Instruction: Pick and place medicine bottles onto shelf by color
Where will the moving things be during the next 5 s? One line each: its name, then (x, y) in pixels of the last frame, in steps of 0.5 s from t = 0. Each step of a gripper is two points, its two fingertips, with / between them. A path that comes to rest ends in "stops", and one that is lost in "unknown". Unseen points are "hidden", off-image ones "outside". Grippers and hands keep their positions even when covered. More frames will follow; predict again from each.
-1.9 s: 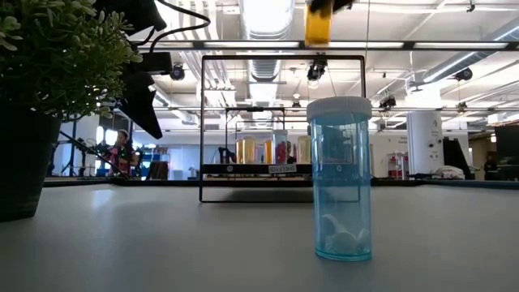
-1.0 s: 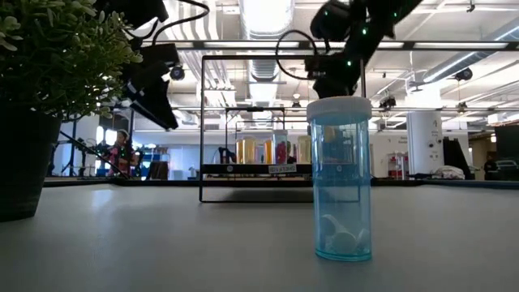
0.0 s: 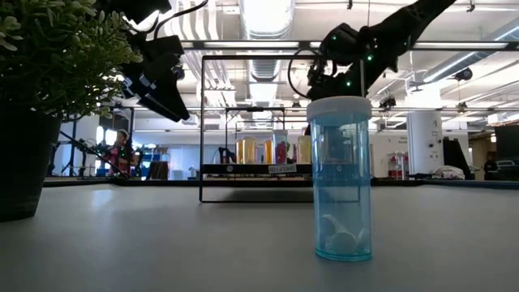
orange pill bottle: (322, 145) (303, 151) stops
robot's left gripper: (180, 108)/(189, 106) (180, 109)/(188, 106) (179, 109)/(187, 107) (179, 109)/(187, 107) (179, 110)/(187, 108) (179, 111)/(186, 109) (178, 111)/(186, 109) (179, 111)/(185, 110) (178, 111)/(184, 111) (172, 117)/(176, 119) (168, 124)/(171, 125)
robot's right gripper: (307, 135)/(314, 135) (299, 145)/(307, 145) (297, 147)/(305, 147) (296, 143)/(304, 143) (299, 146)/(307, 147) (297, 147)/(307, 147) (299, 117)/(309, 119) (349, 99)/(357, 105) (418, 64)/(426, 77) outside outside

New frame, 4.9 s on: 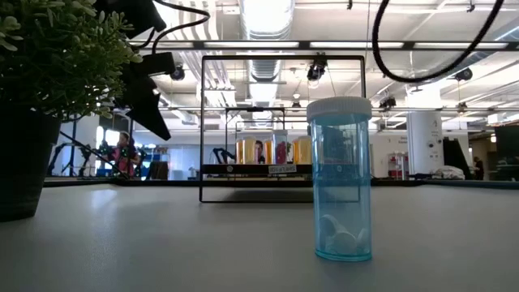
blue bottle with red pills: hidden hidden hidden hidden hidden hidden hidden (359, 122) (345, 131) (330, 140) (320, 146)
robot's left gripper: (168, 123)/(171, 125) (164, 126)/(167, 128) (165, 126)/(167, 128) (164, 127)/(166, 129) (165, 126)/(167, 128) (165, 126)/(168, 128) (166, 125)/(169, 127) (165, 126)/(167, 128) (161, 129)/(163, 131) stops
robot's right gripper: outside outside outside outside outside (478, 73)/(475, 77) (410, 65)/(412, 68) (358, 112)/(360, 113) (330, 129)/(331, 130) (321, 137)/(323, 138) (315, 136)/(316, 138)

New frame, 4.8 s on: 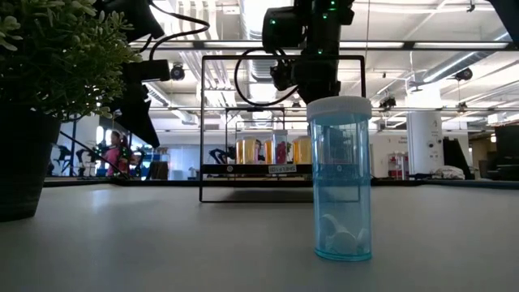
blue bottle with red pills: (321, 146) (317, 147) (314, 148) stops
robot's left gripper: (159, 130)/(160, 133) (159, 130)/(160, 133) (158, 130)/(160, 133) (162, 125)/(163, 128) (188, 68)/(194, 66) outside outside outside outside (335, 41)/outside (332, 45)/outside
robot's right gripper: (316, 136)/(317, 138) (308, 135)/(310, 137) (308, 135)/(311, 137) (318, 98)/(321, 100) (345, 60)/(350, 62) (375, 54)/(378, 59) (376, 66)/(379, 71) (376, 65)/(378, 70) (374, 63)/(376, 69) stops

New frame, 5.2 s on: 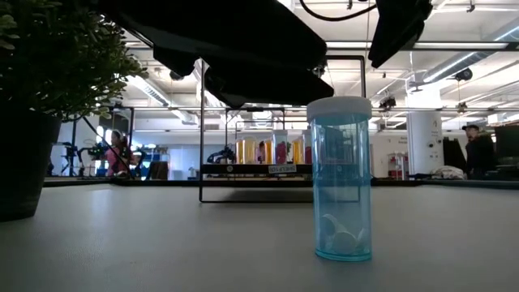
blue bottle with white pills: (341, 178) (341, 178) (341, 178) (341, 178) (341, 178) (349, 162) hidden (224, 50) (224, 92) (233, 126) (242, 145)
robot's left gripper: (332, 43)/outside (341, 18)/outside (366, 31)/outside (362, 70)/(362, 17) (362, 73)/(362, 30) (369, 54)/(370, 28) outside outside (224, 77)/(227, 74) (234, 102)/(235, 99) (252, 116)/(253, 113)

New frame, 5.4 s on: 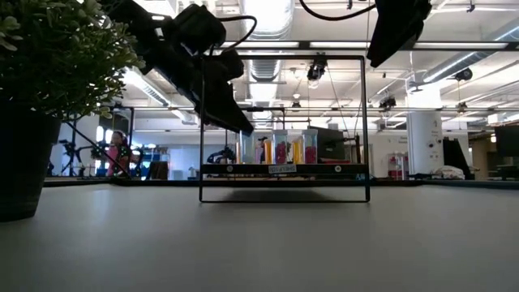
robot's left gripper: (252, 121)/(253, 117) (253, 127)/(254, 124) (253, 128)/(255, 123) (228, 58)/(228, 46) (163, 52)/(158, 41) (153, 71)/(147, 62) (153, 74)/(147, 67) (155, 84)/(149, 79) (156, 93)/(150, 88) (157, 104)/(151, 100) (157, 118)/(150, 116)
robot's right gripper: (370, 60)/(373, 67) (370, 60)/(373, 67) (370, 60)/(373, 67) (370, 60)/(373, 67) (370, 60)/(373, 67) (370, 60)/(373, 67) (370, 60)/(373, 67) (370, 60)/(373, 67) (370, 60)/(373, 67) (370, 60)/(373, 67) (377, 37)/(380, 48)

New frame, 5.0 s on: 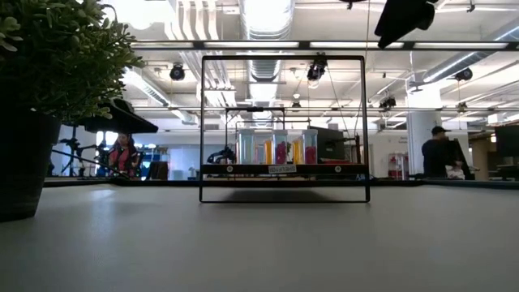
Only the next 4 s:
robot's left gripper: (157, 118)/(150, 116) (165, 79)/(161, 69) (159, 50)/(153, 37) (154, 43)/(148, 29) (154, 44)/(146, 33) (155, 47)/(147, 37) (158, 55)/(151, 45) (162, 67)/(155, 58) (166, 85)/(158, 78)
robot's right gripper: (377, 37)/(380, 48) (394, 40)/(395, 51) (424, 79)/(422, 87) (432, 59)/(430, 71) (434, 54)/(431, 68) (434, 53)/(432, 66) (419, 35)/(424, 53) (398, 80)/(405, 91) (401, 100)/(408, 111)

